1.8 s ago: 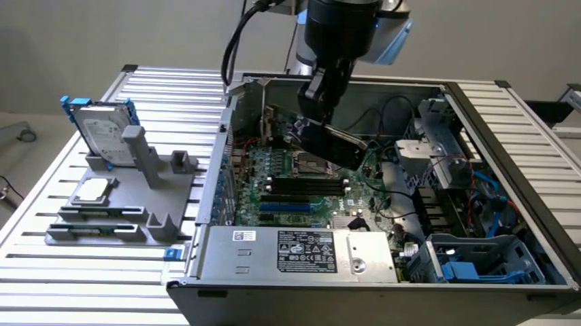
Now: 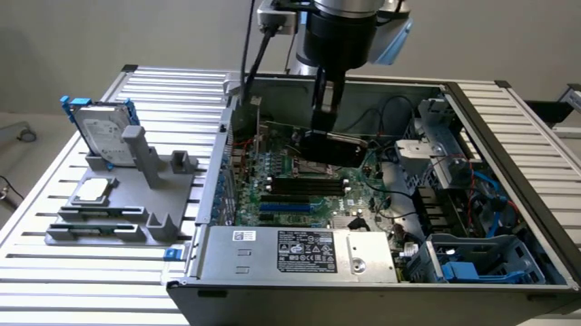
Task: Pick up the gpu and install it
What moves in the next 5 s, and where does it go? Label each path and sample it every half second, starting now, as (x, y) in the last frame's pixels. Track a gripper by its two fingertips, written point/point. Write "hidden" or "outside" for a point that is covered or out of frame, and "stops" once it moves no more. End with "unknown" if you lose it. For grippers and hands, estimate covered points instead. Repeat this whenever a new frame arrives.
graphics card with black cooler: (316, 146) (313, 149) (310, 153) (307, 157) (305, 160) (303, 165) (300, 171) (292, 174) (292, 175) (292, 178) (291, 181)
gripper: (318, 133)/(317, 140) (317, 137)/(316, 145) (315, 141)/(315, 149) (311, 146)/(312, 153) (306, 150)/(307, 157) (306, 154)/(306, 161) (302, 159)/(303, 167) (293, 162)/(293, 170) (292, 163)/(293, 171) (292, 165)/(293, 173) (292, 168)/(293, 176)

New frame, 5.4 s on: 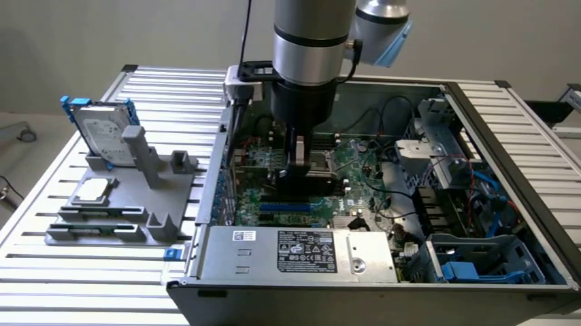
graphics card with black cooler: (290, 182) (290, 185) (290, 186) (290, 187) (288, 187) (287, 188) (288, 189) stops
gripper: (292, 171)/(292, 179) (292, 173)/(292, 181) (292, 175)/(292, 183) (292, 176)/(292, 184) (290, 177)/(290, 185) (290, 177)/(290, 186) (291, 178)/(291, 186) (291, 179)/(291, 187) stops

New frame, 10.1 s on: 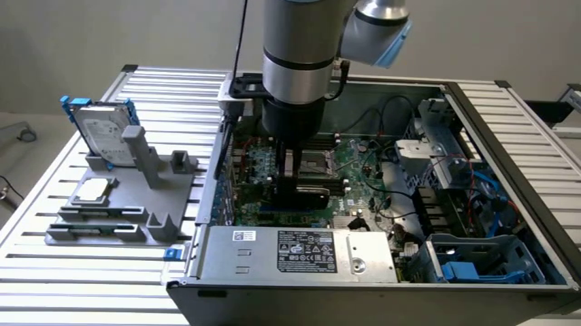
gripper: (285, 173)/(285, 191) (285, 172)/(285, 184) (285, 175)/(285, 176) (285, 175)/(285, 176) (285, 175)/(285, 176) (285, 175)/(285, 176) (283, 177)/(283, 178) (281, 180)/(281, 180) stops

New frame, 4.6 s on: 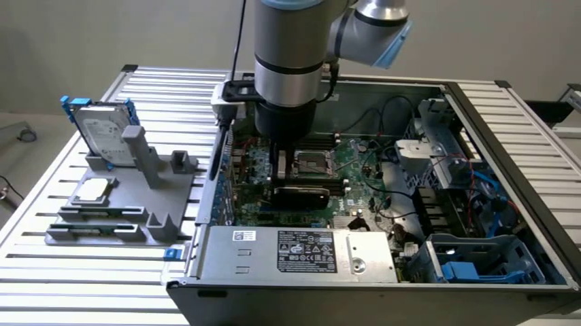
gripper: (279, 182)/(279, 182) (279, 183)/(279, 183) (279, 184)/(279, 184) (279, 184)/(279, 185) (279, 183)/(279, 183) (277, 180)/(277, 180) (270, 179)/(270, 179) (263, 178)/(263, 178) (257, 177)/(257, 177) (250, 176)/(250, 177) (248, 173)/(248, 173)

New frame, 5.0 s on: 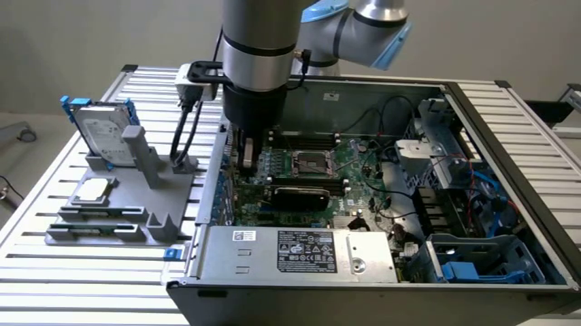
gripper: (248, 173)/(248, 173) (246, 170)/(246, 170) (244, 171)/(244, 171) (243, 172)/(243, 172) (242, 173)/(242, 173) (240, 173)/(240, 173) stops

